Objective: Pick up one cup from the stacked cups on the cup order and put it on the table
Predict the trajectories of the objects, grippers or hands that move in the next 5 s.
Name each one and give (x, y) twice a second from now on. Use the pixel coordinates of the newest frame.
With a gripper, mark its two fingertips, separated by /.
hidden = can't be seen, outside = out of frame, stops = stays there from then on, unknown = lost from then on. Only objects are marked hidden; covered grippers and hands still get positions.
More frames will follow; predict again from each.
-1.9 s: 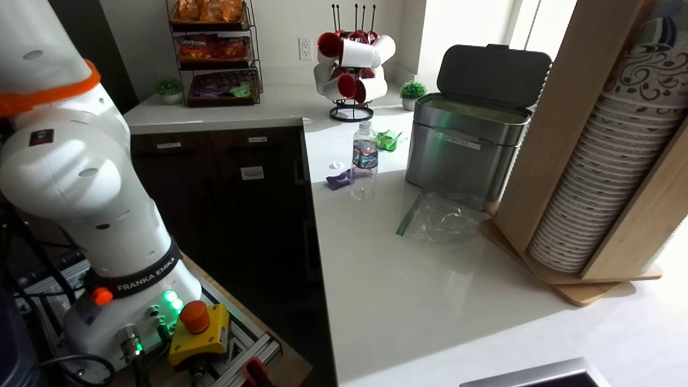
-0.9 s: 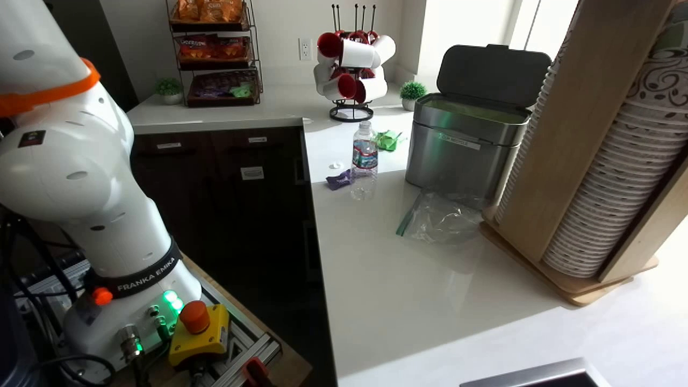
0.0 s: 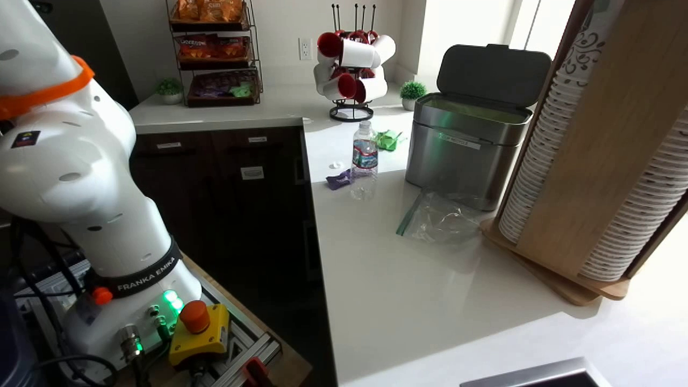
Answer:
gripper: outside outside outside outside outside outside (602, 4)/outside (602, 6)/outside (604, 4)/outside outside outside

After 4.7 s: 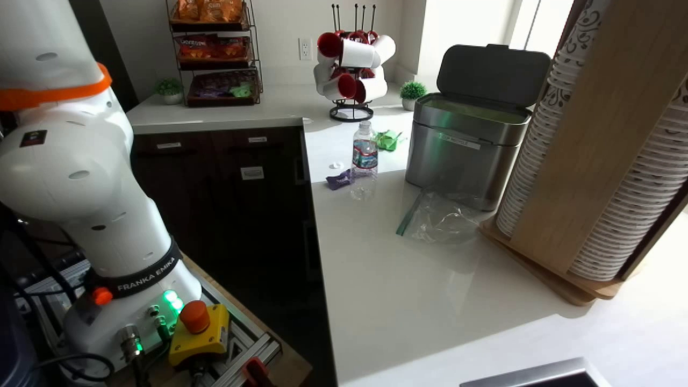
patterned paper cup: (591, 20) (589, 26) (586, 32) stops

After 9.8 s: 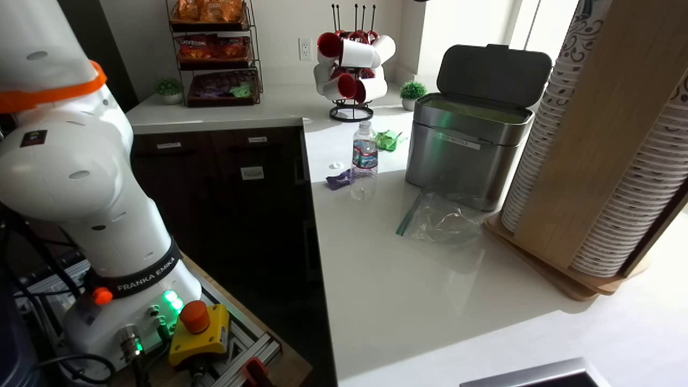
patterned paper cup: (590, 28) (591, 24) (594, 15) (597, 5) (591, 24) stops

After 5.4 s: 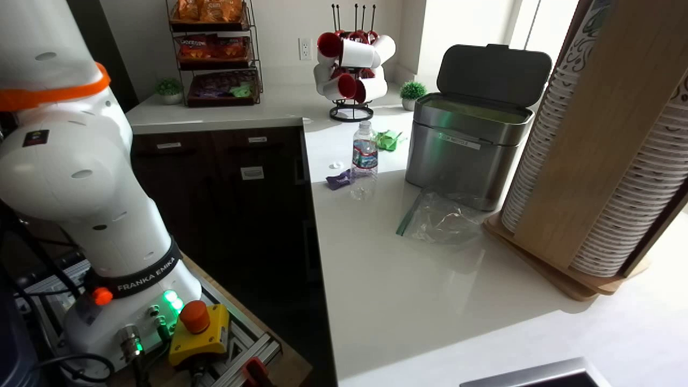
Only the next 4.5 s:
patterned paper cup: (590, 29) (590, 29) (589, 31) (591, 30) (591, 29) (591, 29) (591, 29) (592, 30) (600, 31) (608, 32)

